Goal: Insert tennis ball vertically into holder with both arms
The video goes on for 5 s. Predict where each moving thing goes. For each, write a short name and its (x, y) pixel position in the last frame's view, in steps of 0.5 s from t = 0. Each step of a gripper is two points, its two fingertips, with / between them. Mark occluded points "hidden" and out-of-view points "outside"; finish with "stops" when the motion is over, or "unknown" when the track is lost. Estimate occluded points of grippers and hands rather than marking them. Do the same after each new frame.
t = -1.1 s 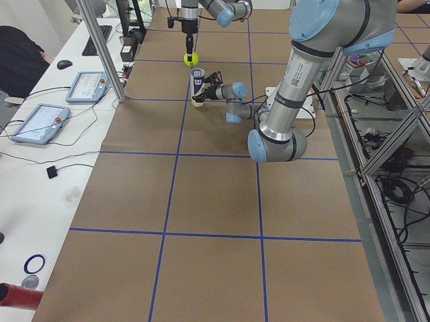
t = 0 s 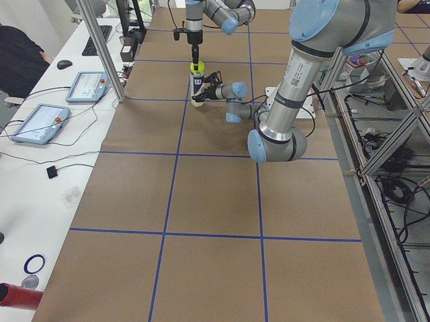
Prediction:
yellow tennis ball: (197, 67) (197, 81) (197, 94) (198, 98) stops
robot's left gripper: (193, 98)/(201, 92) (193, 98)/(201, 92) (193, 99)/(202, 92) (193, 99)/(202, 92) (194, 98)/(203, 90) (197, 100)/(207, 93) (206, 101)/(216, 94) (212, 112)/(223, 104) (188, 132)/(199, 121) (159, 164)/(170, 149) (148, 192)/(161, 174)
robot's right gripper: (196, 71)/(196, 67) (196, 70)/(196, 64) (197, 68)/(196, 63) (194, 64)/(194, 58) (191, 61)/(191, 56) (190, 60)/(190, 55) (188, 59)/(189, 54) (185, 41)/(187, 38) (187, 33)/(188, 28) (193, 24)/(191, 19) (199, 16)/(195, 10)

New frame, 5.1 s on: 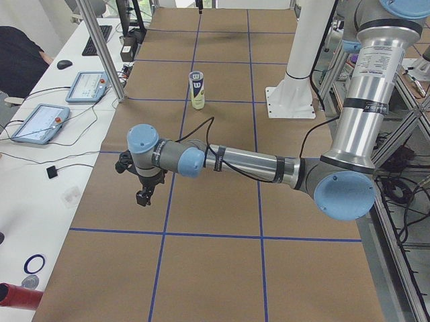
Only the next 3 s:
robot's left gripper: (149, 202)/(162, 183) (156, 220)/(166, 199) (160, 227)/(168, 205) (162, 225)/(169, 202) (167, 226)/(172, 203) (170, 232)/(175, 208) (171, 233)/(176, 208)
robot's right gripper: (201, 15)/(198, 9) (209, 14)/(208, 9) (213, 10)/(212, 6) (214, 5)/(214, 1) stops

